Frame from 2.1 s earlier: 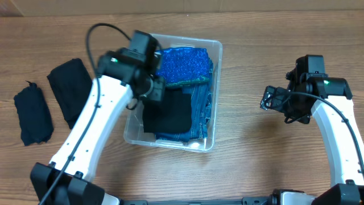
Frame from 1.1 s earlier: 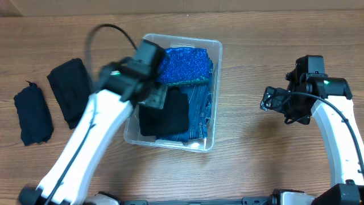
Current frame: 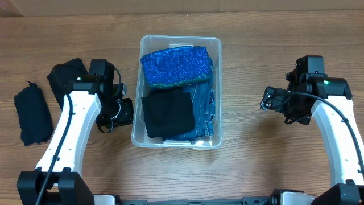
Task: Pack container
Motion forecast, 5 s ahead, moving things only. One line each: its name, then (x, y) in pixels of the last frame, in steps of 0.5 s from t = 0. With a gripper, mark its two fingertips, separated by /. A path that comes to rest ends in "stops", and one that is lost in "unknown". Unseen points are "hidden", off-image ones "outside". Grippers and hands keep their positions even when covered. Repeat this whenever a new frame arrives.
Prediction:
narrow folded black cloth: (33, 114) (33, 114) (33, 114) (33, 114) (33, 114) (34, 113) (36, 111) (36, 100) (93, 39) (187, 59) (205, 78)
robot's left gripper: (125, 124)/(133, 122) (89, 117)/(116, 106) (10, 146)/(24, 115) outside/(12, 122) (19, 144)/(34, 122) (27, 133)/(37, 116) (38, 124)/(39, 121) (29, 103)/(29, 102) (99, 46)/(100, 46) (193, 72)/(194, 73) (199, 80)/(201, 80)

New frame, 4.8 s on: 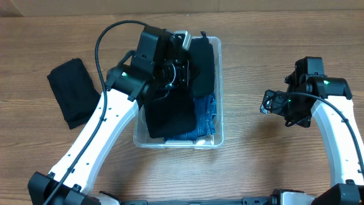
narrow folded black cloth: (200, 66) (210, 91) (212, 105) (207, 110) (205, 112) stops
robot's left gripper: (196, 70)/(197, 70) (208, 95)/(209, 95) (205, 111)/(206, 111) (193, 114)/(218, 110) (203, 95)/(213, 97) (206, 119)/(206, 119) (169, 79)/(196, 84) (50, 88)/(76, 69) (52, 115)/(68, 94) (60, 114)/(75, 96) (73, 103)/(81, 88)

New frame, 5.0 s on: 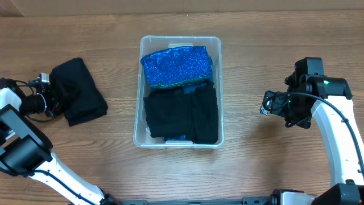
large folded black cloth: (78, 92) (82, 90) (83, 77) (135, 55) (178, 96) (181, 104) (184, 113) (183, 110) (182, 109) (181, 109) (178, 112)
robot's left gripper: (73, 103)/(81, 88) (82, 99)/(82, 97) (81, 78)/(81, 77) (143, 73)/(144, 74) (163, 105)/(164, 107) (171, 111)/(171, 113) (173, 120)/(174, 122) (168, 94)/(172, 105) (149, 75)/(169, 96) (193, 70)/(211, 92) (208, 87)/(211, 89)

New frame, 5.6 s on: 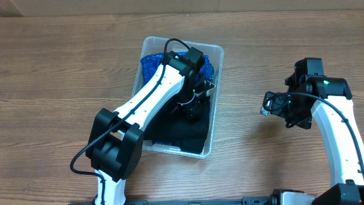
clear plastic bin: (174, 97) (174, 97) (174, 97) (174, 97) (174, 97) (174, 97) (174, 97) (181, 98) (186, 98) stops
narrow folded black cloth: (195, 123) (195, 123) (195, 123) (195, 123) (195, 123) (195, 123) (195, 123) (204, 120) (211, 117) stops
large folded black cloth: (173, 115) (173, 115) (172, 115) (173, 115) (174, 115) (173, 115) (173, 115) (182, 115) (189, 116) stops
robot's left gripper: (193, 116)/(197, 118) (181, 96)/(202, 110) (126, 93)/(158, 100) (146, 108)/(173, 113) (151, 110)/(176, 114) (143, 91)/(172, 98) (83, 111)/(111, 103) (114, 134)/(129, 129) (108, 115)/(135, 106) (65, 62)/(97, 54) (62, 65)/(96, 61)
robot's right gripper: (262, 112)/(290, 121) (262, 112)/(290, 121) (262, 112)/(290, 120) (262, 112)/(290, 121) (262, 112)/(290, 121) (262, 112)/(290, 121) (262, 112)/(290, 121) (262, 112)/(290, 121) (262, 107)/(290, 115) (283, 42)/(292, 42) (275, 52)/(307, 53)

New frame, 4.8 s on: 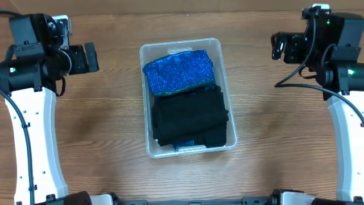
robot's left gripper: (63, 61)/(96, 56) (55, 82)/(95, 80) (70, 132)/(110, 133) (79, 151)/(116, 151) (79, 151)/(116, 151) (79, 151)/(116, 151) (79, 151)/(116, 151) (79, 151)/(116, 151) (81, 136)/(117, 138) (98, 113)/(131, 119) (100, 119)/(131, 122)
robot's right gripper: (273, 41)/(305, 41) (284, 68)/(320, 71) (286, 124)/(324, 125) (281, 138)/(317, 140) (273, 122)/(309, 118) (261, 114)/(294, 108) (258, 117)/(289, 112) stops

